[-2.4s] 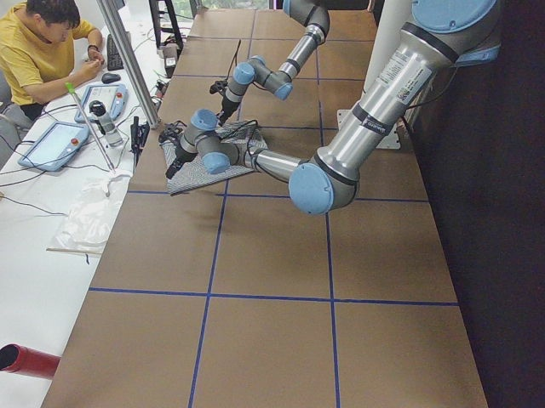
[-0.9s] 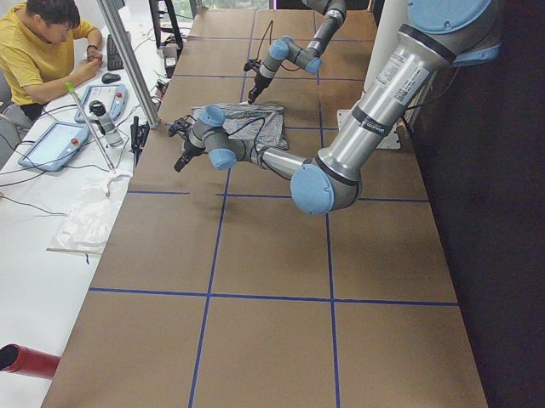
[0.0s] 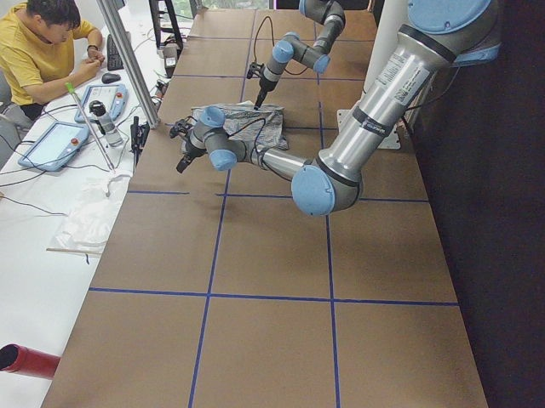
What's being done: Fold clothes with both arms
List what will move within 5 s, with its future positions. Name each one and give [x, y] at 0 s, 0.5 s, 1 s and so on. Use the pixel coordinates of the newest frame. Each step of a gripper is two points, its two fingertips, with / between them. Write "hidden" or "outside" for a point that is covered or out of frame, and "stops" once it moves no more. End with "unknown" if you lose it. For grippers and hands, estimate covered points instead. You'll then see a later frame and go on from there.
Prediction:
robot's left gripper: [180, 172]/[193, 158] [181, 172]/[193, 159] [181, 172]/[193, 159] [181, 172]/[193, 159] [182, 172]/[194, 158] [185, 171]/[196, 157] [190, 168]/[201, 154] [215, 154]/[222, 137] [259, 141]/[260, 121] [280, 144]/[277, 130] [281, 150]/[278, 138]
robot's right gripper: [256, 110]/[261, 98] [259, 114]/[260, 104] [264, 116]/[265, 108] [265, 113]/[265, 111] [268, 105]/[268, 105] [271, 99]/[271, 99] [262, 98]/[263, 90] [257, 86]/[260, 80] [260, 77]/[266, 75] stops

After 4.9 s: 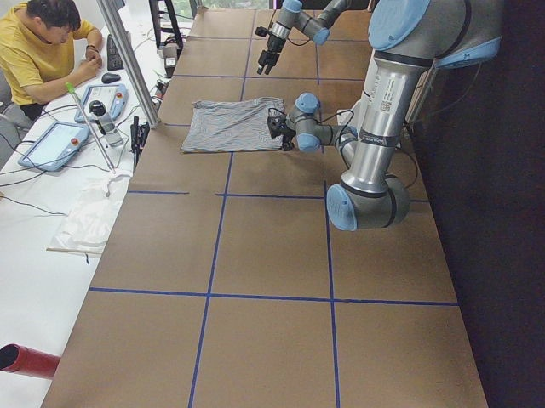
robot's right gripper: [259, 76]/[266, 76] [259, 76]/[266, 76] [258, 76]/[266, 76] [259, 76]/[266, 76] [259, 76]/[266, 76] [259, 76]/[266, 76] [259, 76]/[266, 76] [259, 82]/[268, 81] [265, 91]/[274, 88] [266, 103]/[275, 99] [271, 110]/[280, 105]

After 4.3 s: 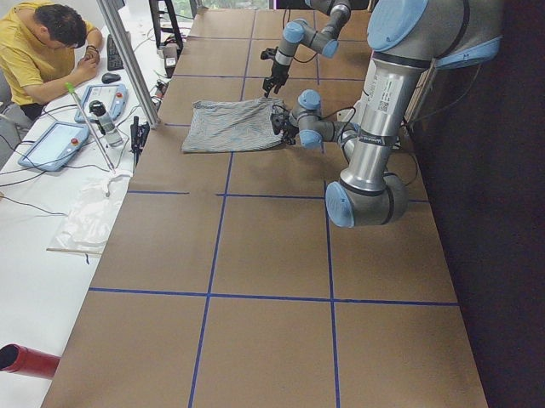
striped shirt: [236, 126] [236, 126] [236, 126] [236, 126] [236, 126] [236, 125] [238, 125] [252, 124] [266, 123] stops
robot's left gripper: [283, 141]/[283, 141] [283, 141]/[283, 141] [283, 141]/[283, 141] [283, 141]/[283, 141] [283, 142]/[283, 141] [283, 141]/[283, 141] [284, 138]/[284, 138] [291, 123]/[291, 123] [306, 102]/[306, 102] [299, 107]/[299, 107] [268, 121]/[268, 120]
robot's right gripper: [266, 97]/[275, 94] [269, 108]/[278, 104] [271, 112]/[279, 107] [269, 113]/[278, 108] [270, 113]/[276, 110] [273, 112]/[273, 111] [273, 109]/[273, 109] [278, 99]/[279, 99] [299, 82]/[300, 82] [297, 87]/[298, 87] [278, 98]/[278, 98]

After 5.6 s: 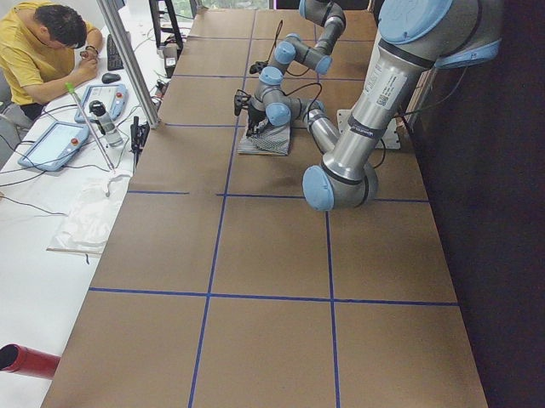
robot's left gripper: [249, 135]/[249, 135] [246, 139]/[246, 136] [239, 145]/[244, 133] [239, 146]/[246, 130] [240, 145]/[246, 129] [240, 145]/[246, 129] [246, 148]/[252, 132] [250, 151]/[254, 137] [233, 158]/[237, 145] [214, 161]/[220, 148] [216, 143]/[228, 130]
robot's right gripper: [258, 109]/[259, 108] [252, 110]/[255, 107] [250, 108]/[259, 99] [267, 118]/[273, 107] [266, 122]/[270, 109] [240, 114]/[246, 101] [220, 98]/[227, 85] [221, 93]/[227, 81] [222, 93]/[228, 80] [225, 92]/[231, 80] [235, 61]/[236, 51]

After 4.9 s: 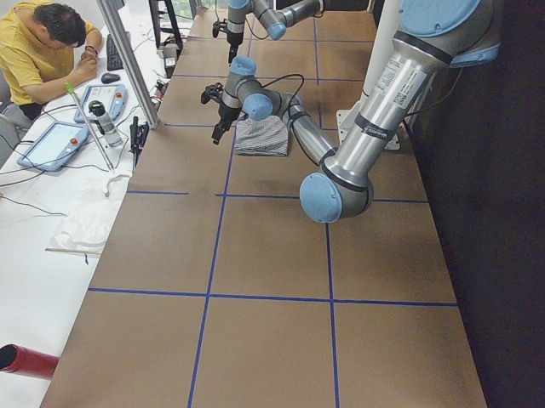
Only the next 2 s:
robot's left gripper: [216, 145]/[226, 132] [207, 161]/[225, 149] [219, 242]/[235, 221] [247, 322]/[255, 289] [242, 316]/[249, 284]
robot's right gripper: [232, 72]/[235, 61] [249, 29]/[247, 20] [277, 11]/[276, 3] [285, 13]/[284, 5] [285, 14]/[284, 6]

